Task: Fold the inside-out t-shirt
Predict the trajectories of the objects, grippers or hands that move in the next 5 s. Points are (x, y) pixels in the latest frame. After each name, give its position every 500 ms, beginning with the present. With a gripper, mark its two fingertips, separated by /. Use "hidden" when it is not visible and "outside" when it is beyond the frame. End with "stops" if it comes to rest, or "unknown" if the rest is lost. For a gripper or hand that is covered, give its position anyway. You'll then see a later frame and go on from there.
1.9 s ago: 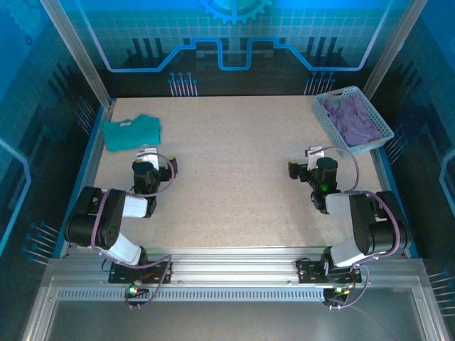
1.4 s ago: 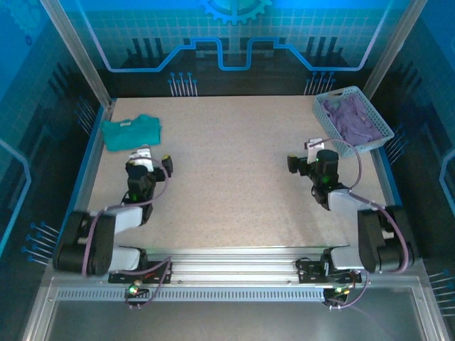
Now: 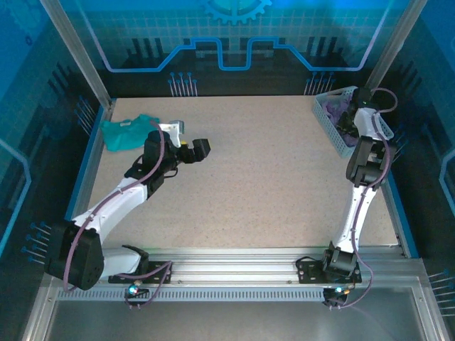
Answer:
purple t-shirt: (351, 122) (349, 121) (346, 120) (262, 131) (236, 161) (226, 173) (226, 172) (224, 171) (217, 169) (218, 170) (223, 160)
robot's left gripper: (186, 143)/(207, 142) (187, 145)/(208, 143) (189, 146)/(209, 145) (156, 146)/(179, 140) (163, 167)/(185, 162) (180, 199)/(196, 195) (196, 203)/(199, 203) (212, 187)/(213, 187) (215, 148)/(215, 148) (220, 146)/(221, 146) (209, 127)/(209, 127)
robot's right gripper: (343, 129)/(350, 133) (366, 104)/(366, 104) (362, 84)/(362, 84) (266, 80)/(266, 80) (260, 130)/(274, 131) (225, 200)/(237, 191) (227, 196)/(239, 191) (239, 142)/(241, 142) (240, 180)/(257, 171) (210, 183)/(222, 170) (209, 192)/(212, 189)

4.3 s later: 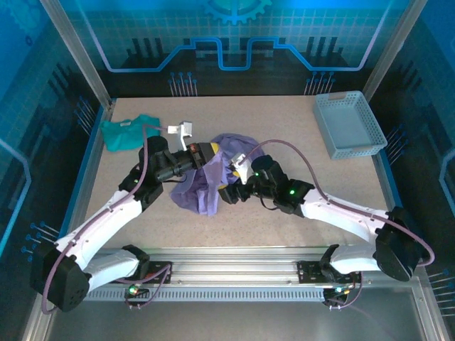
purple t-shirt: (217, 171) (219, 168) (229, 146) (224, 169) (220, 177) (220, 178) (223, 176) (226, 173) (236, 139) (220, 153) (221, 97)
robot's left gripper: (217, 146)/(218, 146) (216, 135)/(216, 135) (183, 101)/(183, 101) (170, 120)/(170, 120) (165, 153)/(165, 153) (166, 152)/(166, 152) (167, 152)/(167, 152) (168, 151)/(168, 151) (118, 102)/(118, 102) (143, 96)/(143, 96) (116, 8)/(116, 8)
robot's right gripper: (220, 188)/(234, 173) (202, 196)/(214, 186) (269, 119)/(270, 119) (261, 133)/(262, 132) (248, 179)/(259, 174) (255, 169)/(266, 168) (255, 164)/(259, 163) (268, 145)/(268, 145) (326, 89)/(326, 89) (305, 94)/(305, 94) (328, 9)/(328, 9)

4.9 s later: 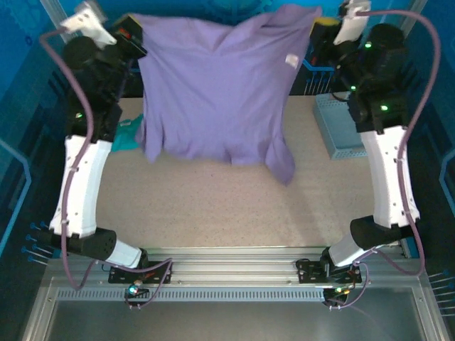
purple t-shirt: (220, 91) (223, 123) (227, 145) (229, 150) (229, 149) (230, 150) (230, 151) (229, 149) (228, 148) (229, 151) (231, 151)
robot's left gripper: (131, 18)/(131, 18) (152, 124)/(152, 124) (178, 207)/(188, 203) (223, 190)/(238, 199) (241, 191)/(246, 195) (241, 188)/(242, 188) (237, 177)/(237, 177) (227, 155)/(227, 156) (222, 151)/(222, 151) (236, 159)/(236, 159) (232, 152)/(232, 152)
robot's right gripper: (316, 22)/(316, 22) (294, 103)/(294, 103) (294, 168)/(294, 168) (293, 158)/(293, 158) (292, 158)/(292, 158) (294, 159)/(295, 159) (299, 162)/(307, 161) (244, 202)/(250, 194) (225, 172)/(231, 167) (243, 163)/(247, 159) (225, 171)/(230, 164)

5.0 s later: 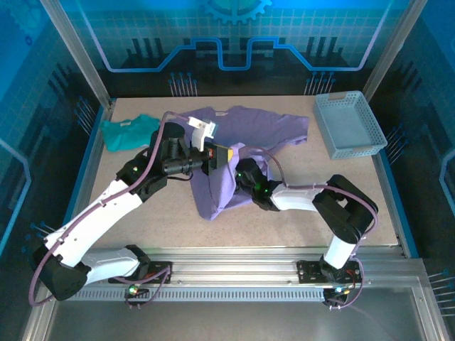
purple t-shirt: (231, 151) (232, 153) (232, 153) (230, 150) (228, 146) (224, 150) (221, 156) (222, 163) (227, 171) (231, 179) (226, 171)
robot's left gripper: (232, 152)/(232, 152) (226, 150)/(226, 150) (224, 133)/(224, 133) (230, 134)/(230, 135) (221, 127)/(221, 128) (172, 121)/(172, 121) (162, 109)/(162, 109) (160, 112)/(160, 112) (166, 155)/(170, 153) (208, 167)/(219, 165) (211, 147)/(211, 147)
robot's right gripper: (225, 171)/(230, 164) (221, 153)/(229, 143) (217, 152)/(226, 140) (222, 149)/(234, 134) (223, 146)/(226, 141) (238, 162)/(238, 162) (229, 171)/(229, 171) (225, 166)/(225, 166) (236, 131)/(236, 131) (241, 141)/(241, 141) (246, 121)/(246, 121)

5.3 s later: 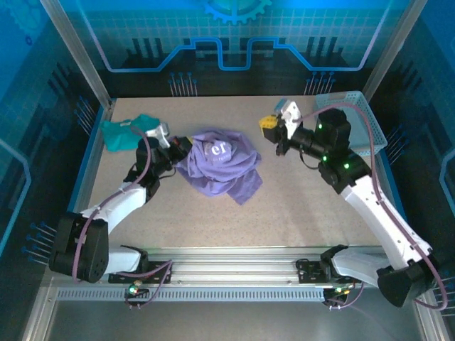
purple t-shirt: (220, 163) (216, 163) (215, 164) (215, 166) (214, 167) (210, 166) (207, 166) (210, 166) (221, 168) stops
robot's left gripper: (191, 140)/(191, 140) (198, 174)/(198, 174) (182, 178)/(188, 176) (203, 165)/(218, 168) (212, 148)/(213, 148) (201, 117)/(201, 117) (203, 124)/(203, 124) (199, 127)/(199, 127) (197, 150)/(210, 152) (221, 157)/(232, 161) (223, 147)/(223, 147)
robot's right gripper: (260, 123)/(260, 123) (224, 178)/(235, 167) (230, 176)/(230, 176) (231, 183)/(231, 183) (241, 170)/(241, 170) (249, 180)/(254, 175) (226, 167)/(235, 154) (224, 148)/(224, 147) (227, 140)/(227, 140) (226, 140)/(226, 140) (227, 141)/(230, 140)

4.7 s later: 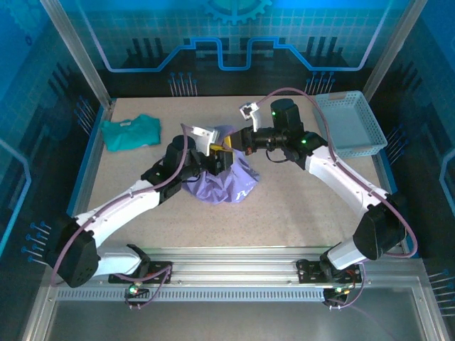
purple t-shirt: (222, 168) (219, 170) (220, 173) (220, 173) (226, 168) (231, 163) (235, 161) (230, 168) (242, 157) (270, 155) (258, 170)
robot's left gripper: (225, 150)/(233, 153) (215, 151)/(215, 151) (213, 155)/(213, 155) (212, 157)/(212, 157) (211, 155)/(211, 155) (211, 155)/(212, 156) (231, 149)/(232, 149) (225, 135)/(225, 135) (217, 129)/(217, 129) (207, 117)/(208, 117) (210, 132)/(210, 132)
robot's right gripper: (226, 140)/(226, 140) (230, 145)/(237, 142) (226, 165)/(235, 158) (234, 148)/(235, 148) (232, 144)/(241, 137) (232, 143)/(232, 143) (238, 103)/(247, 97) (245, 183)/(258, 172) (260, 159)/(260, 158) (275, 99)/(275, 99) (261, 157)/(266, 154)

